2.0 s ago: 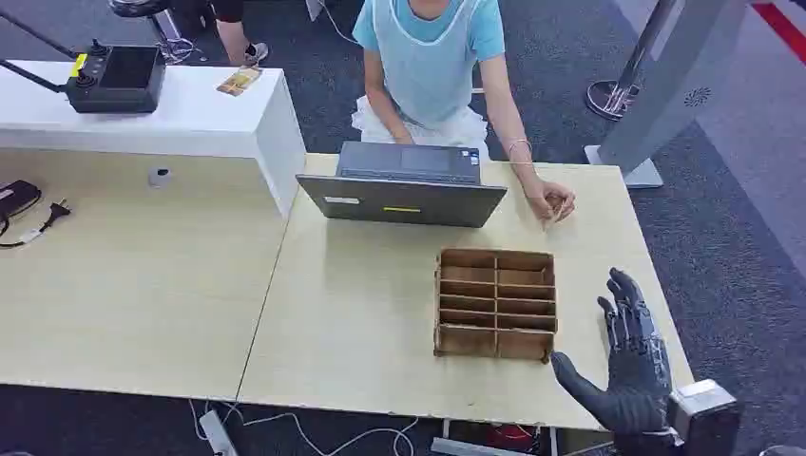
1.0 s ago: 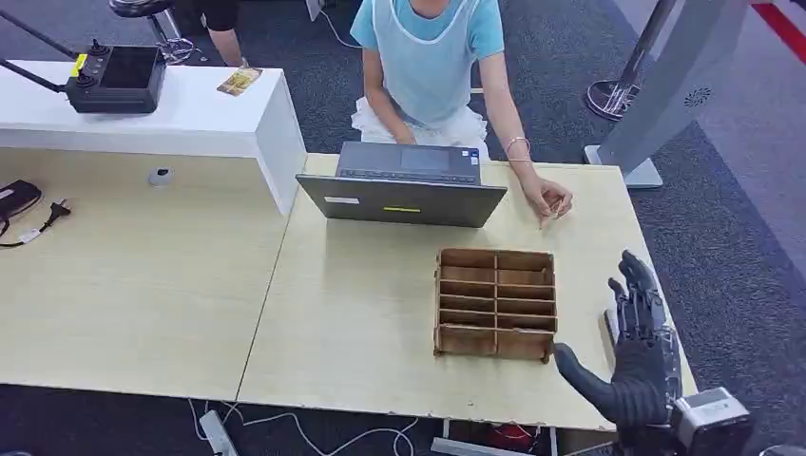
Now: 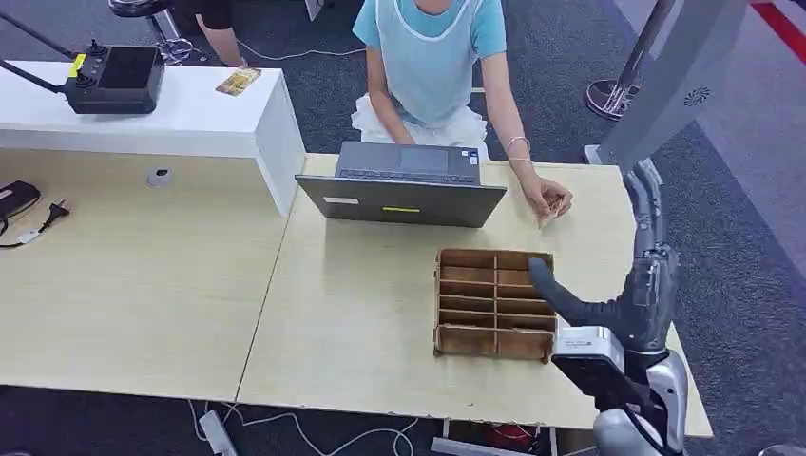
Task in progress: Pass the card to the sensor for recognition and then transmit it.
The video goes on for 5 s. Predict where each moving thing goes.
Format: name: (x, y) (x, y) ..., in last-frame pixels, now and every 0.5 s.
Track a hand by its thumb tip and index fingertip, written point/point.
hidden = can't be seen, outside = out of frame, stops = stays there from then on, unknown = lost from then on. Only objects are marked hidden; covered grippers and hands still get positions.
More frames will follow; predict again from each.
yellow printed card: (550, 214) (566, 175) (581, 135) (597, 96) (608, 90) (608, 89) (615, 89) (623, 80) (632, 74) (645, 96) (660, 125)
robot hand: (534, 263)/(628, 175) (554, 214)/(638, 118) (574, 165)/(647, 60) (594, 116)/(656, 3) (592, 98)/(641, 3) (595, 94)/(630, 11) (610, 96)/(641, 35) (623, 90)/(635, 67) (630, 86)/(642, 66) (648, 105)/(662, 89) (670, 129)/(685, 117)
human hand: (548, 214)/(558, 213) (560, 176)/(571, 173) (571, 137)/(583, 133) (583, 98)/(596, 93) (598, 93)/(611, 87) (601, 90)/(613, 88) (606, 90)/(618, 88) (609, 89)/(622, 82) (592, 114)/(600, 118) (565, 137)/(572, 143) (536, 161)/(543, 166)

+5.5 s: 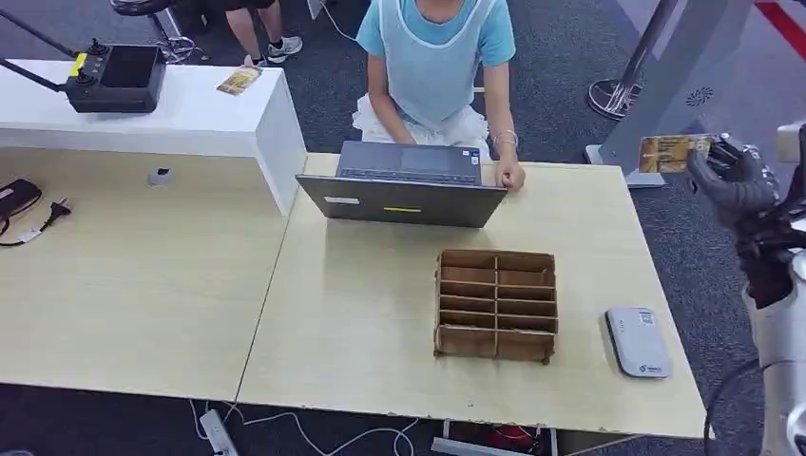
yellow printed card: (675, 154) (701, 222) (714, 265) (714, 281) (708, 297) (689, 312) (670, 327) (656, 338) stops
robot hand: (691, 154)/(708, 146) (720, 223)/(734, 213) (733, 265)/(748, 255) (733, 280)/(747, 271) (725, 296)/(739, 286) (707, 311)/(719, 301) (688, 327)/(698, 317) (673, 338)/(684, 327) stops

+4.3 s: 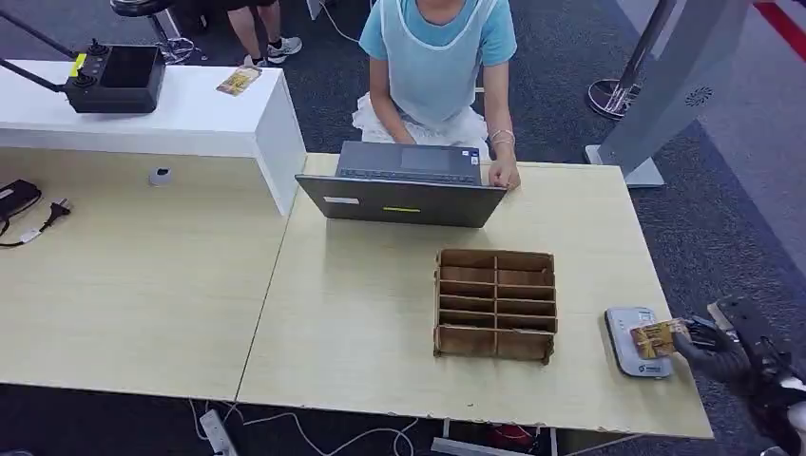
yellow printed card: (660, 338) (661, 335) (662, 333) (662, 330) (669, 281) (669, 212) (634, 158) (601, 112) (584, 89) (586, 89) (586, 99)
robot hand: (676, 338)/(688, 329) (677, 335)/(688, 326) (678, 332)/(688, 323) (679, 329)/(689, 320) (685, 280)/(696, 270) (688, 209)/(700, 200) (651, 156)/(658, 144) (616, 114)/(620, 97) (596, 96)/(601, 76) (596, 98)/(598, 78) (593, 107)/(597, 83)
human hand: (502, 184)/(509, 190) (502, 184)/(509, 190) (502, 184)/(509, 190) (502, 184)/(509, 190) (502, 184)/(509, 190) (501, 184)/(508, 190) (503, 184)/(510, 189) (530, 171)/(520, 180) (573, 139)/(547, 155) (574, 107)/(568, 125) (577, 98)/(578, 112)

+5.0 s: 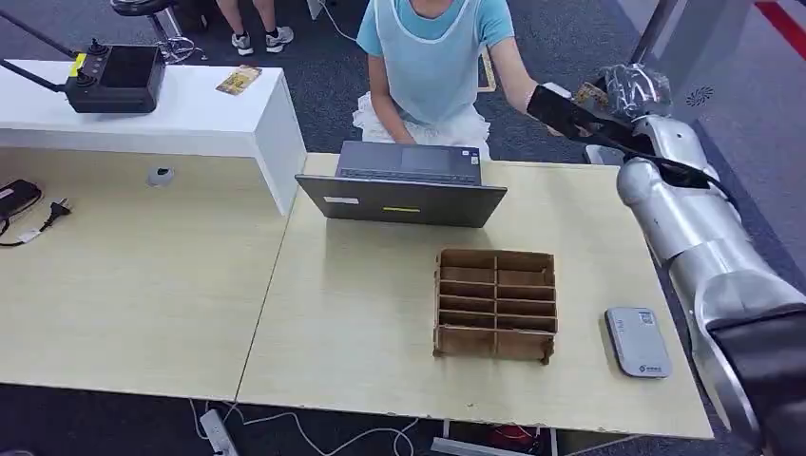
yellow printed card: (586, 99) (566, 120) (547, 140) (539, 168) (538, 178) (535, 176) (530, 177) stops
robot hand: (593, 107)/(597, 83) (577, 115)/(599, 67) (562, 123)/(601, 52) (571, 142)/(618, 63) (584, 190)/(637, 108) (584, 256)/(641, 167) (580, 300)/(635, 209) (577, 318)/(630, 231) (572, 353)/(617, 277) (558, 362)/(596, 288) (540, 364)/(566, 289)
human hand: (577, 98)/(578, 112) (562, 117)/(556, 133) (547, 136)/(534, 154) (544, 164)/(522, 178) (546, 175)/(521, 188) (542, 173)/(520, 188) (534, 173)/(516, 191) stops

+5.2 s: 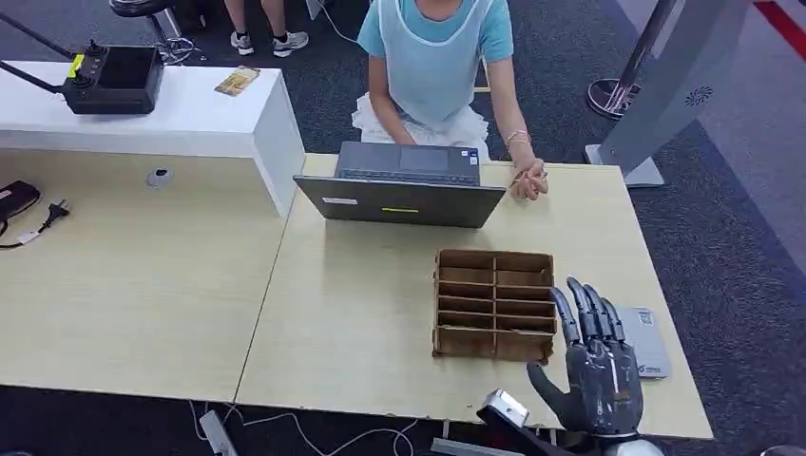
robot hand: (531, 365)/(553, 290) (526, 368)/(545, 291) (526, 369)/(541, 293) (526, 370)/(537, 295) (523, 370)/(534, 297) (519, 367)/(530, 294) (520, 361)/(529, 293) (526, 352)/(532, 305) (535, 343)/(538, 330) (536, 341)/(540, 329) (534, 334)/(536, 324)

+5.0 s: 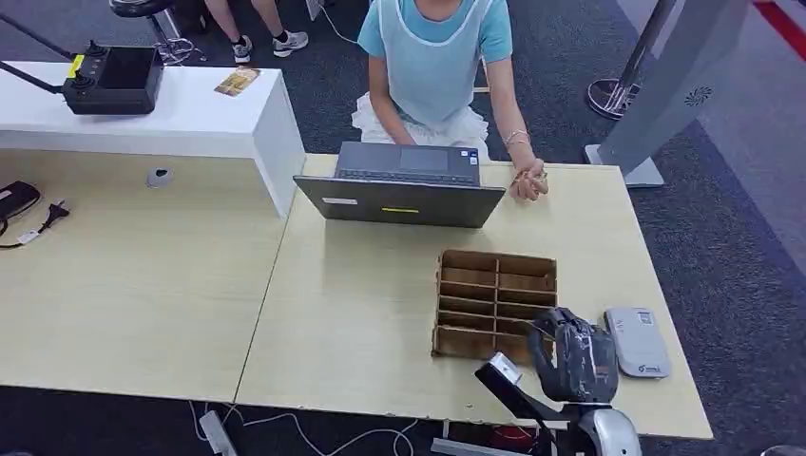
yellow printed card: (528, 178) (528, 178) (528, 178) (528, 178) hidden (525, 165) (519, 141) (512, 129) (514, 119) (516, 108) (518, 102)
yellow printed card: (528, 325) (502, 311) (504, 287) (509, 200) (508, 101) (514, 81) (515, 88) hidden hidden hidden (528, 96)
robot hand: (534, 334)/(536, 324) (520, 325)/(524, 312) (525, 305)/(528, 292) (533, 217)/(535, 205) (530, 111)/(523, 97) (529, 89)/(528, 75) (533, 103)/(535, 87) (547, 115)/(555, 94) (565, 124)/(585, 89) (583, 134)/(615, 84) (593, 140)/(633, 81)
human hand: (530, 173)/(514, 191) (530, 173)/(514, 191) (530, 173)/(514, 191) (530, 173)/(514, 191) (530, 173)/(514, 191) (529, 159)/(512, 178) (528, 130)/(509, 149) (525, 113)/(507, 131) (525, 109)/(507, 123) (524, 106)/(507, 115) (524, 103)/(506, 110)

